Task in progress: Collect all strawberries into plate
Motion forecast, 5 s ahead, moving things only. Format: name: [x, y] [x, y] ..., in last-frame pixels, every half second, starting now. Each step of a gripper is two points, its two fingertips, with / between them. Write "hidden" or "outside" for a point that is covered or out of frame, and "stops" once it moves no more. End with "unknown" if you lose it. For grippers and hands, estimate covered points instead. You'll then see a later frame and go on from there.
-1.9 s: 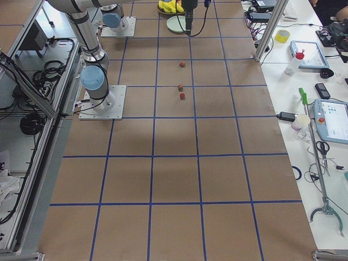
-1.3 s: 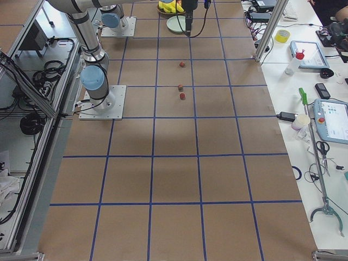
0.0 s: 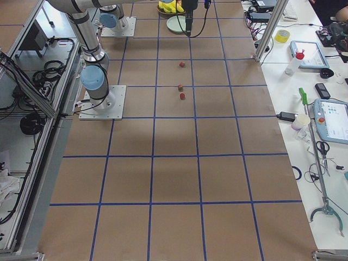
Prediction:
red strawberry: [182, 64] [182, 64] [182, 64] [182, 64] [182, 64] [182, 64] hidden hidden hidden hidden [184, 17]
robot's left gripper: outside [190, 2]/[192, 9] [192, 14]/[194, 21] [190, 36]/[193, 43] [186, 52]/[188, 59] [182, 59]/[184, 66] [181, 64]/[182, 67] [182, 59]/[183, 62] [188, 32]/[189, 35] [185, 16]/[186, 18] [181, 17]/[181, 19]
robot's right gripper: [189, 24]/[189, 35] [189, 25]/[189, 35] [189, 25]/[188, 36] [189, 25]/[189, 35] [189, 25]/[189, 36] [189, 25]/[189, 36] [189, 26]/[189, 36] [190, 30]/[191, 40] [188, 43]/[189, 53] [183, 66]/[185, 75] [181, 78]/[182, 88]

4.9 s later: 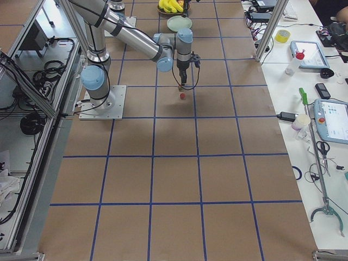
red strawberry: [184, 16] [183, 20] [184, 23] [185, 27] hidden hidden hidden hidden hidden hidden hidden
red strawberry with green top: [181, 88] [181, 88] [183, 83] [185, 78] [185, 60] [183, 50] [181, 47] hidden hidden hidden [181, 47]
robot's left gripper: [182, 15]/[182, 18] [181, 19]/[181, 22] [181, 18]/[180, 22] [181, 12]/[181, 19] [182, 8]/[182, 14] [183, 6]/[183, 13] [183, 6]/[183, 13] [184, 8]/[185, 14] [185, 20]/[187, 26] [185, 36]/[187, 43] [180, 46]/[182, 53]
robot's right gripper: [181, 76]/[183, 86] [180, 82]/[181, 91] [181, 85]/[181, 90] [185, 76]/[185, 81] [185, 57]/[184, 62] [182, 45]/[182, 50] [182, 42]/[181, 50] [189, 47]/[188, 57] [192, 70]/[192, 80] [186, 88]/[187, 99] [181, 93]/[182, 101]

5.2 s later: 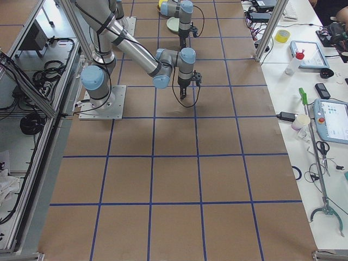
red strawberry: [182, 96] [185, 88] [184, 72] [182, 56] [182, 51] stops
robot's left gripper: [180, 47]/[181, 54] [180, 49]/[181, 52] [185, 39]/[185, 42] [186, 22]/[187, 25] [181, 20]/[181, 22] [181, 17]/[181, 22] [184, 16]/[184, 22] [183, 27]/[186, 34] [179, 40]/[181, 47] [178, 48]/[180, 53] [179, 50]/[180, 54]
robot's right gripper: [182, 95]/[182, 99] [184, 88]/[185, 92] [185, 71]/[185, 75] [182, 54]/[182, 58] [181, 47]/[180, 52] [183, 39]/[181, 49] [187, 33]/[186, 42] [191, 34]/[190, 43] [192, 33]/[192, 44] [192, 31]/[191, 42] [191, 29]/[191, 41]

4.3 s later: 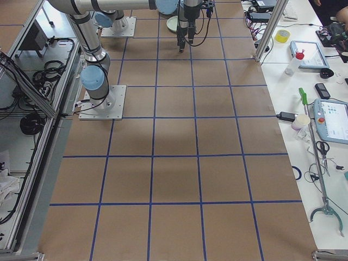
red strawberry: [182, 51] [182, 50] [183, 50] [183, 50] hidden hidden hidden hidden [181, 26] stops
robot's left gripper: [178, 46]/[180, 52] [179, 50]/[180, 54] [179, 51]/[180, 54] [183, 48]/[184, 50] [186, 35]/[187, 38] [184, 20]/[184, 22] [181, 18]/[181, 21] [184, 13]/[183, 20] [188, 7]/[187, 13] outside outside

